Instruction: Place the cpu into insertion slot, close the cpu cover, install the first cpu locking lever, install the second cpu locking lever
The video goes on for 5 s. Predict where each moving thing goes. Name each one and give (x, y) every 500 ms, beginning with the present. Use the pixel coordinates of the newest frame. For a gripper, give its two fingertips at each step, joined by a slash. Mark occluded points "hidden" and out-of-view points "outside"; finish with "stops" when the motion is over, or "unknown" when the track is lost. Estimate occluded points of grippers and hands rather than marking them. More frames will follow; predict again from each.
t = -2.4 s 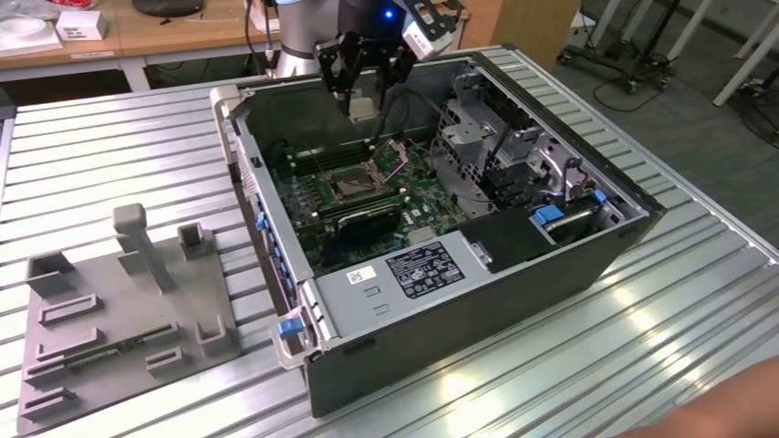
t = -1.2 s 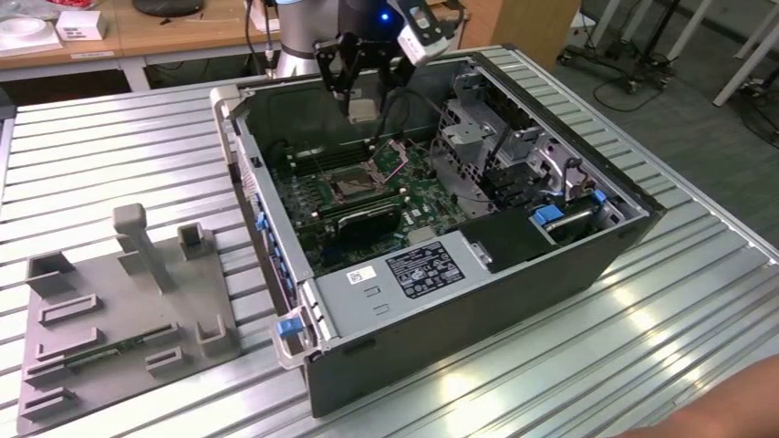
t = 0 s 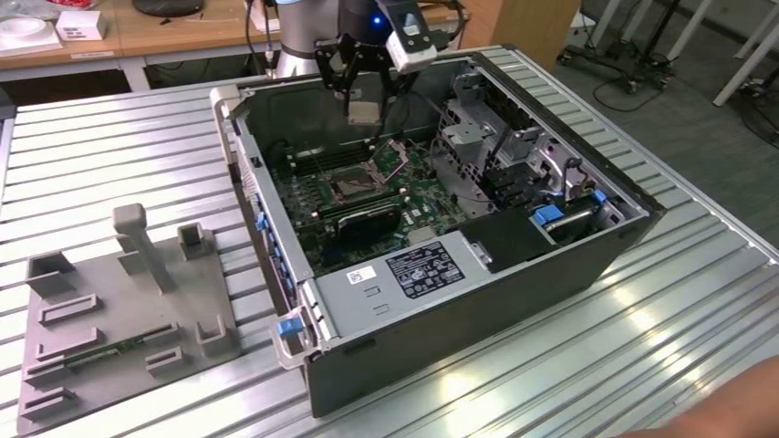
gripper: (381, 116)/(350, 115) (382, 118)/(351, 115) (383, 120)/(352, 116) (384, 121)/(354, 115) (384, 123)/(355, 115) (385, 124)/(356, 115) (385, 126)/(358, 115) (385, 128)/(360, 116) stops

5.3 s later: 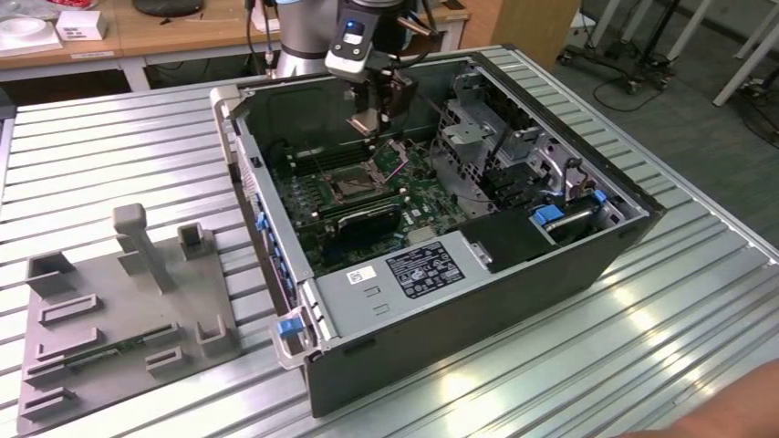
gripper: (385, 134)/(366, 118) (385, 136)/(368, 119) (384, 137)/(369, 119) (383, 138)/(369, 120) (383, 139)/(370, 120) (382, 139)/(370, 121) (382, 140)/(370, 121) (381, 141)/(370, 123) (380, 143)/(368, 125) (376, 146)/(365, 127) (374, 148)/(363, 129)

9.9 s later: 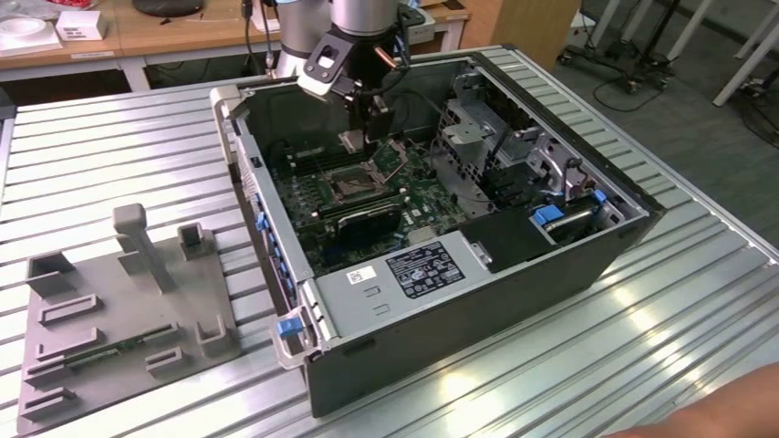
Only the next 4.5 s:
gripper: (372, 154)/(360, 136) (372, 154)/(360, 136) (372, 155)/(360, 136) (372, 156)/(360, 137) (372, 158)/(360, 140) (372, 158)/(360, 140) (370, 159)/(358, 141) (369, 162)/(357, 143) (369, 165)/(357, 146) (368, 171)/(357, 152)

